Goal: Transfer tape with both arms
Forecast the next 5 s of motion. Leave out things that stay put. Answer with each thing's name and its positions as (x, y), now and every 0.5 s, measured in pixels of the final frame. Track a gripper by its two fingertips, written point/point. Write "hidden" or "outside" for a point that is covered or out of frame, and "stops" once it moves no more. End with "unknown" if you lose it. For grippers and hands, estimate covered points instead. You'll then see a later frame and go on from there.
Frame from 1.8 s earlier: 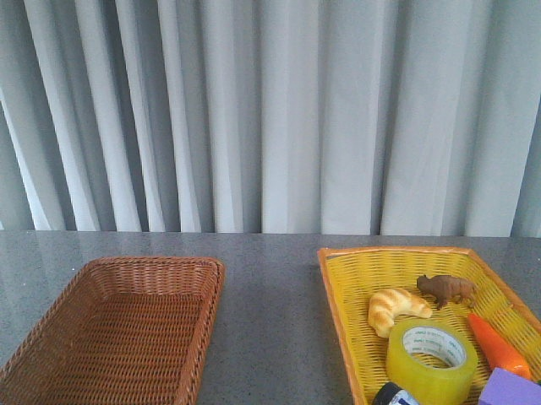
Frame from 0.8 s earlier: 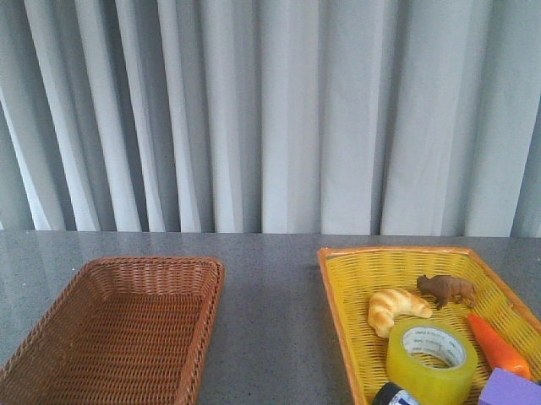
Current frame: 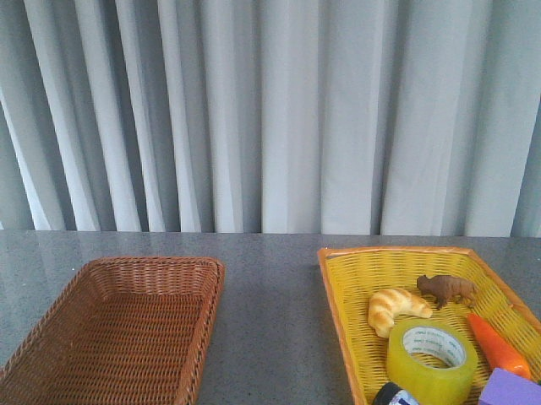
yellow tape roll: (432, 363) (432, 363) (432, 363) (432, 363) (432, 363) (432, 363) (432, 363) (429, 360) (367, 261) (294, 208) (267, 331)
robot's right gripper: outside outside outside outside (532, 224)/outside (464, 305)/(504, 307) (443, 335)/(479, 339) (449, 354)/(466, 356) (435, 267)/(447, 269) (247, 188)/(257, 187) (273, 318)/(282, 314)

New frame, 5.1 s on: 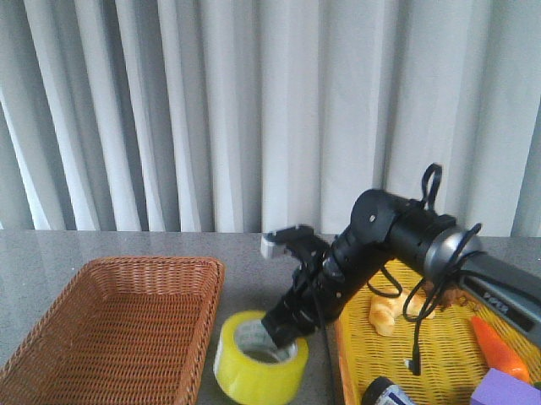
yellow tape roll: (260, 359) (265, 371) (267, 378) stops
robot's left gripper: outside outside outside outside outside outside (6, 230)/(44, 252) (206, 235)/(227, 259) (250, 302)/(267, 324) (253, 334)/(270, 356) (254, 351)/(268, 370)
robot's right gripper: (279, 338)/(288, 334) (284, 363)/(297, 356) (275, 296)/(296, 287) (329, 131)/(343, 126) (450, 138)/(450, 138) outside outside outside stops

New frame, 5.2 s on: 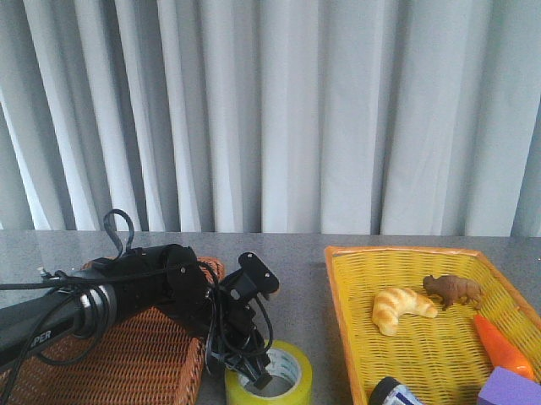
yellow tape roll: (269, 378) (284, 327) (119, 235) (113, 342) (128, 352) (128, 360) stops
robot's left gripper: (257, 356)/(264, 366) (267, 287)/(275, 296) (101, 199)/(111, 209) (93, 311)/(102, 318) (107, 323)/(116, 330) (101, 318)/(122, 329) (61, 247)/(88, 260) outside outside outside outside

